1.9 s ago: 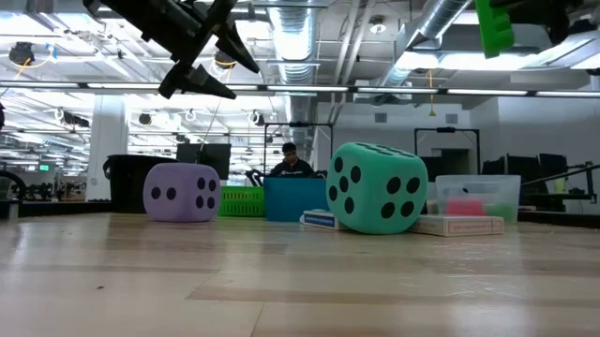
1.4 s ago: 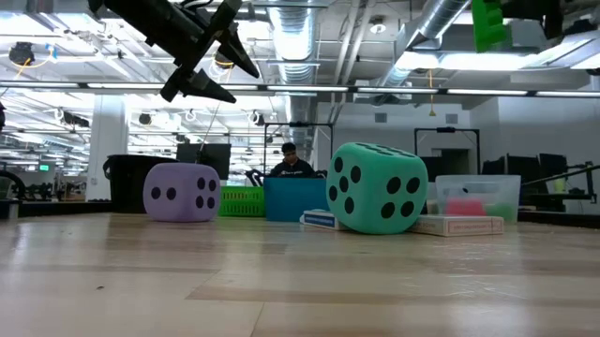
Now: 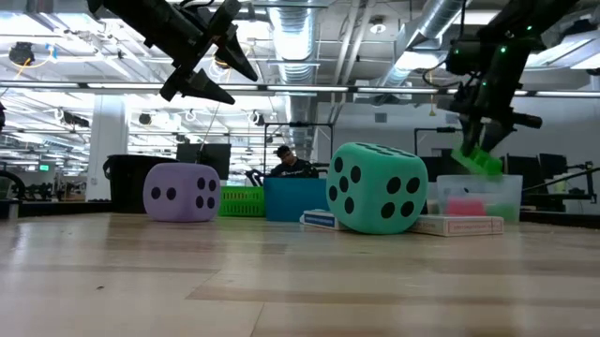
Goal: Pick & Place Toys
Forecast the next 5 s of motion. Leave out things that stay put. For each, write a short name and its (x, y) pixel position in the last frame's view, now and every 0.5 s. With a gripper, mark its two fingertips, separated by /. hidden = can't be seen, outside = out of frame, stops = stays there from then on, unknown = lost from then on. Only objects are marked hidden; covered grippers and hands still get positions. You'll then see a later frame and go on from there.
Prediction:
green toy block: (477, 162) (488, 193) stops
robot's left gripper: (236, 101)/(256, 80) (236, 101)/(256, 80) (236, 101)/(256, 80) (242, 101)/(260, 74) (243, 97)/(259, 66) (243, 95)/(259, 64) (242, 97)/(260, 66) stops
robot's right gripper: (466, 157)/(477, 159) (460, 158)/(486, 163) (428, 107)/(446, 120) (433, 61)/(431, 90) (419, 44)/(407, 83) (368, 14)/(366, 54) (426, 22)/(391, 61) (424, 24)/(385, 65) (404, 39)/(370, 74) (410, 131)/(370, 146) (397, 132)/(366, 137)

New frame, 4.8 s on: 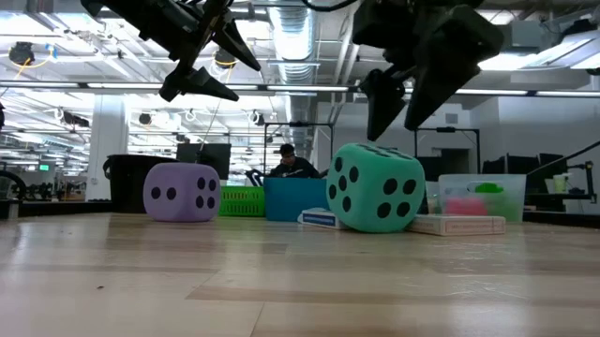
mint green foam die: (376, 188) (375, 188) (400, 193) (400, 193) (400, 193) (401, 193) (402, 193) (416, 193) (438, 193) (442, 192) (446, 192)
robot's left gripper: (239, 98)/(260, 70) (239, 98)/(259, 71) (240, 97)/(260, 69) (240, 97)/(260, 69) (240, 97)/(260, 69) (240, 97)/(260, 69) (240, 97)/(260, 69) (231, 115)/(253, 87) (232, 116)/(254, 88) (236, 112)/(257, 83) (236, 112)/(257, 83)
robot's right gripper: (406, 130)/(370, 141) (391, 146)/(363, 151) (424, 134)/(383, 156) (422, 131)/(384, 156) (421, 131)/(383, 155) (417, 131)/(381, 158) (422, 157)/(385, 180) (441, 149)/(398, 182) (446, 150)/(402, 182) (442, 151)/(403, 180) (458, 141)/(413, 184)

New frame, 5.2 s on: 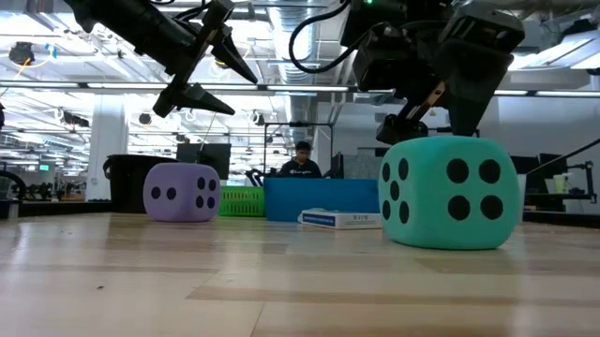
robot's right gripper: (456, 146)/(412, 185) (465, 135)/(419, 173) (480, 105)/(416, 148) (487, 114)/(416, 148) (487, 112)/(411, 145) (470, 112)/(401, 142) (472, 126)/(400, 152) (472, 149)/(402, 169) (472, 150)/(403, 170) (473, 150)/(403, 170) (466, 155)/(398, 170)

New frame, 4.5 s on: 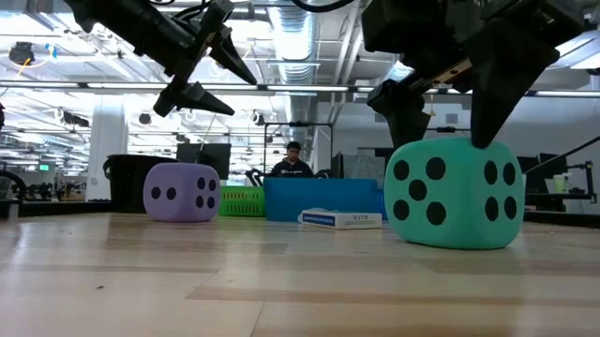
mint green foam die: (454, 193) (448, 193) (437, 194) (434, 194) (423, 177) (371, 126) (323, 83) (328, 98) (328, 120) (324, 143) (325, 146)
robot's right gripper: (473, 150)/(403, 170) (466, 155)/(398, 170) (444, 163)/(386, 170) (446, 178)/(393, 182) (422, 154)/(383, 161) (363, 91)/(347, 104) (310, 69)/(322, 74) (327, 93)/(341, 100) (315, 99)/(331, 111) (313, 131)/(333, 141) (313, 130)/(333, 141)

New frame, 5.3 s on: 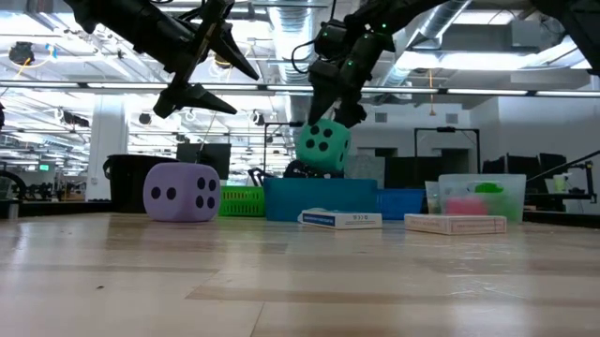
mint green foam die: (322, 145) (320, 145) (324, 148) (323, 149) (311, 160) (303, 171) (290, 175) (289, 187) stops
teal plastic bin: (321, 199) (321, 199) (321, 199) (321, 199) (321, 199) (320, 199) (318, 199) (297, 194) (292, 193) stops
robot's right gripper: (310, 124)/(327, 140) (306, 129)/(323, 131) (300, 125)/(314, 128) (309, 131)/(328, 143) (299, 134)/(318, 145) (292, 145)/(310, 159) (283, 147)/(298, 158) (292, 184)/(307, 191) (304, 158)/(319, 165) (324, 150)/(337, 159) (313, 99)/(332, 124)

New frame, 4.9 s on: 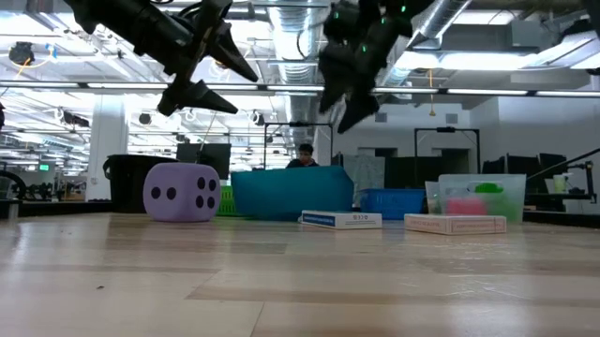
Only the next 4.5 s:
mint green foam die: (289, 191) (289, 191) (289, 191) (289, 191) (289, 191) (292, 192) (301, 194) (307, 196) stops
teal plastic bin: (292, 193) (292, 193) (292, 193) (292, 193) (292, 193) (296, 194) (306, 197) (311, 199) stops
robot's left gripper: (238, 111)/(257, 81) (241, 108)/(255, 87) (241, 111)/(257, 92) (242, 111)/(258, 91) (241, 112)/(258, 91) (241, 112)/(258, 91) (241, 112)/(258, 91) (241, 112)/(258, 91) (238, 117)/(253, 98) (189, 101)/(199, 84)
robot's right gripper: (320, 114)/(337, 133) (295, 83)/(325, 114) (291, 112)/(314, 130) (300, 131)/(302, 132) (299, 148)/(299, 148) (315, 182)/(315, 182) (339, 188)/(339, 188) (331, 181)/(331, 181) (317, 173)/(317, 173) (295, 151)/(295, 151)

